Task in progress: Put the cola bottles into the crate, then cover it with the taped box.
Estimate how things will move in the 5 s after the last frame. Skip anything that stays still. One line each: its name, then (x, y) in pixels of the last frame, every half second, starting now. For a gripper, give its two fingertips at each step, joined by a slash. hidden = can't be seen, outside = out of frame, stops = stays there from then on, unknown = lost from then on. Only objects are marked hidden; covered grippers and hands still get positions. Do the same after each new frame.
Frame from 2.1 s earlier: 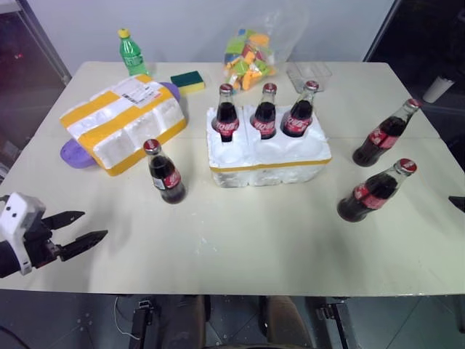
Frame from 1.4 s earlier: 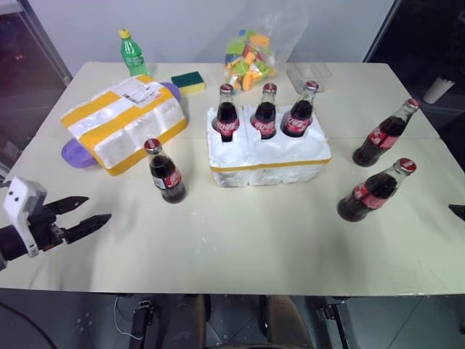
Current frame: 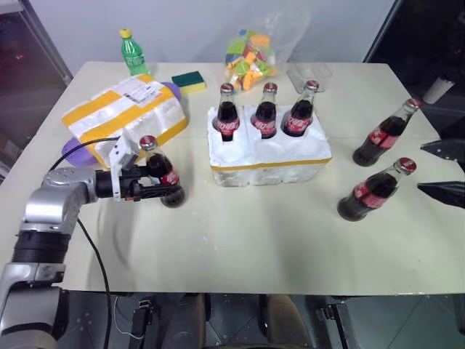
glass cola bottle: (163, 174) (200, 107) (224, 120) (230, 134) (235, 145) (234, 144) (232, 144) (228, 142) stops
glass cola bottle: (373, 192) (373, 192) (373, 192) (373, 192) (373, 192) (375, 192) (376, 192) (347, 118) (293, 117) (272, 131) (271, 137)
left gripper: (167, 169)/(182, 188) (211, 110)/(223, 126) (224, 125)/(229, 146) (216, 141)/(210, 174) (219, 162)/(209, 202) (231, 160)/(227, 198) (243, 157)/(245, 193) (220, 141)/(230, 174) (215, 136)/(228, 169) (218, 135)/(230, 168) (229, 132)/(239, 168)
right gripper: (420, 148)/(417, 185) (421, 156)/(410, 191) (424, 174)/(407, 203) (430, 196)/(407, 219) (429, 217)/(401, 236) (398, 198)/(375, 213) (367, 179)/(348, 190) (328, 116)/(307, 131) (280, 118)/(265, 132) (262, 129)/(251, 145) (288, 127)/(273, 145)

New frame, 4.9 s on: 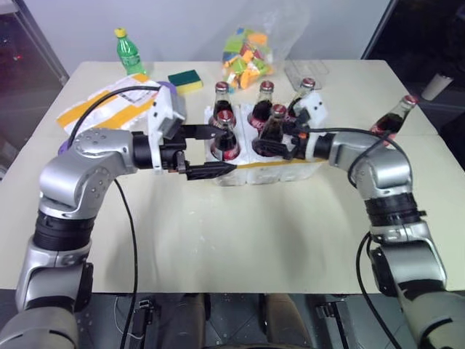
glass cola bottle: (384, 135) (384, 135) (387, 119) (391, 102) (380, 77) (316, 123) (311, 132) (308, 137) (310, 137) stops
white foam box with yellow tape: (123, 124) (123, 124) (123, 124) (123, 124) (123, 124) (123, 124) (123, 124) (123, 122) (125, 116) (127, 111) (214, 36)
left gripper: (227, 132)/(238, 167) (235, 135)/(244, 172) (234, 135)/(244, 171) (233, 135)/(243, 171) (231, 134)/(243, 169) (232, 133)/(243, 169) (142, 140)/(158, 163) (82, 143)/(96, 156) (85, 135)/(97, 149) (89, 128)/(98, 142) (145, 54)/(153, 70)
right gripper: (264, 124)/(254, 144) (380, 138)/(349, 151) (380, 117)/(354, 129) (381, 97)/(359, 107) (363, 73)/(344, 83) (302, 122)/(289, 137) (358, 129)/(343, 151) (389, 139)/(375, 170) (381, 141)/(367, 175) (373, 144)/(358, 180) (380, 141)/(362, 173)

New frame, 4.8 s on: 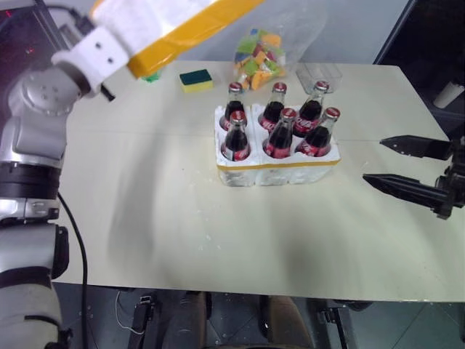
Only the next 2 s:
white foam box with yellow tape: (173, 11) (275, 73) (276, 87) (278, 106) (279, 114)
left gripper: (115, 40)/(125, 57) (190, 74)/(195, 89) (200, 95)/(203, 109) (166, 139)/(172, 162) (147, 142)/(155, 166)
right gripper: (379, 142)/(363, 176) (382, 138)/(362, 169) (378, 132)/(357, 161) (380, 138)/(359, 165) (383, 140)/(364, 168)

